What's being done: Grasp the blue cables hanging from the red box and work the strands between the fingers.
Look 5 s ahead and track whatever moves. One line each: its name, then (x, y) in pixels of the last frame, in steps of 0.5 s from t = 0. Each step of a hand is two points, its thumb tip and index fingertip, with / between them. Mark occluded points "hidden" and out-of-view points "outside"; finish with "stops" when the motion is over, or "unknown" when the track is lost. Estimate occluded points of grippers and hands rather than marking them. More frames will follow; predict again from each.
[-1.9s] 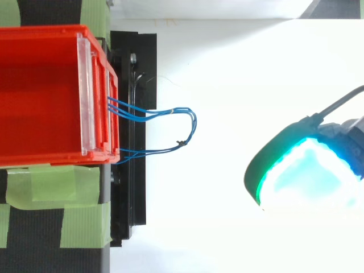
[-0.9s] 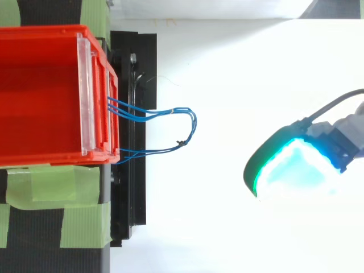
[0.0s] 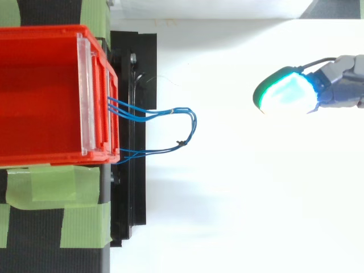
blue cable bundle: (155, 124) (155, 124) (155, 124) (155, 124) (155, 124) (155, 124) (155, 124) (155, 124) (155, 124) (148, 129) (145, 123)
five-fingered robot hand: (363, 165)/(263, 110) (363, 151)/(263, 98) (363, 148)/(249, 107) (360, 145)/(236, 113) (351, 139)/(230, 107) (331, 143)/(220, 113) (314, 149)/(213, 116) (306, 152)/(208, 117) (300, 154)/(203, 119) (271, 146)/(185, 119) (260, 130)/(174, 108)

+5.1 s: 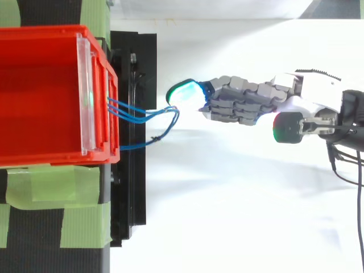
blue cable bundle: (145, 121) (155, 122) (158, 122) (158, 122) (158, 122) (158, 124) (158, 127) (159, 129) (159, 131) (160, 131) (163, 131)
five-fingered robot hand: (259, 127)/(173, 105) (255, 116)/(167, 97) (243, 120)/(154, 96) (235, 133)/(146, 104) (229, 139)/(138, 106) (226, 147)/(134, 112) (211, 157)/(127, 131) (202, 165)/(123, 144) (212, 160)/(123, 136) (214, 154)/(123, 131) (218, 152)/(123, 129)

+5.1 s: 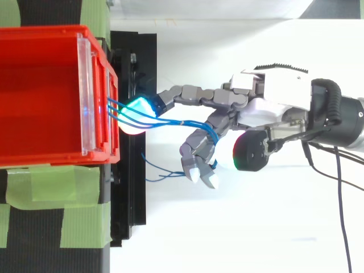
blue cable bundle: (163, 131) (169, 126) (171, 123) (172, 121) (172, 120) (172, 119) (172, 119) (172, 121) (171, 125) stops
five-fingered robot hand: (218, 151)/(123, 128) (220, 147)/(123, 124) (221, 144)/(123, 120) (220, 142)/(127, 128) (219, 142)/(132, 139) (217, 142)/(137, 146) (214, 144)/(138, 146) (208, 148)/(140, 149) (204, 152)/(146, 152) stops

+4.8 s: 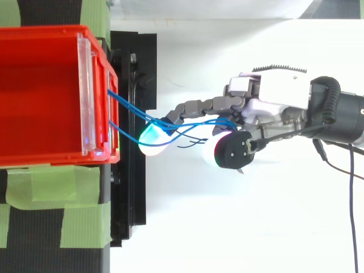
blue cable bundle: (172, 126) (172, 126) (172, 126) (172, 126) (172, 126) (168, 124) (156, 114) (167, 107) (183, 95) (194, 87) (195, 86)
red plastic box: (57, 96) (57, 96) (57, 96) (57, 96) (57, 96) (57, 96) (55, 96) (56, 91) stops
five-fingered robot hand: (204, 151)/(146, 152) (204, 151)/(146, 152) (204, 151)/(146, 152) (204, 151)/(146, 152) (204, 151)/(148, 154) (200, 143)/(148, 153) (185, 110)/(128, 124) (194, 118)/(151, 120) (221, 111)/(173, 108) (240, 95)/(183, 97) (236, 92)/(187, 99)

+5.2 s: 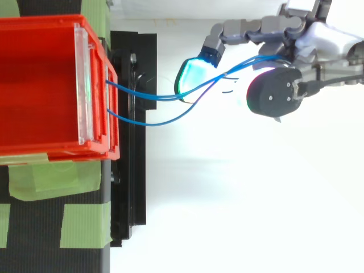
blue cable bundle: (196, 85) (198, 83) (201, 82) (201, 75) (200, 66) (200, 67) (201, 80) (201, 93) (202, 91) (202, 86) (202, 89)
five-fingered robot hand: (235, 92)/(189, 100) (235, 87)/(200, 100) (235, 81)/(210, 100) (234, 69)/(211, 83) (232, 55)/(210, 62) (229, 54)/(211, 57) (224, 74)/(214, 75) (219, 93)/(217, 93) (217, 90)/(213, 92) (213, 85)/(205, 90) (213, 91)/(203, 94)

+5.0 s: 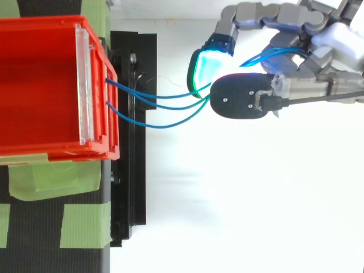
blue cable bundle: (202, 89) (202, 87) (203, 85) (204, 81) (205, 80) (205, 78) (206, 76) (206, 78) (206, 80) (205, 82) (205, 84)
five-fingered robot hand: (213, 91)/(203, 94) (211, 88)/(197, 92) (210, 86)/(191, 91) (211, 81)/(187, 88) (212, 84)/(192, 88) (212, 81)/(194, 83) (212, 78)/(196, 78) (213, 81)/(192, 84) (213, 84)/(190, 89) (213, 87)/(192, 92) (213, 89)/(193, 93)

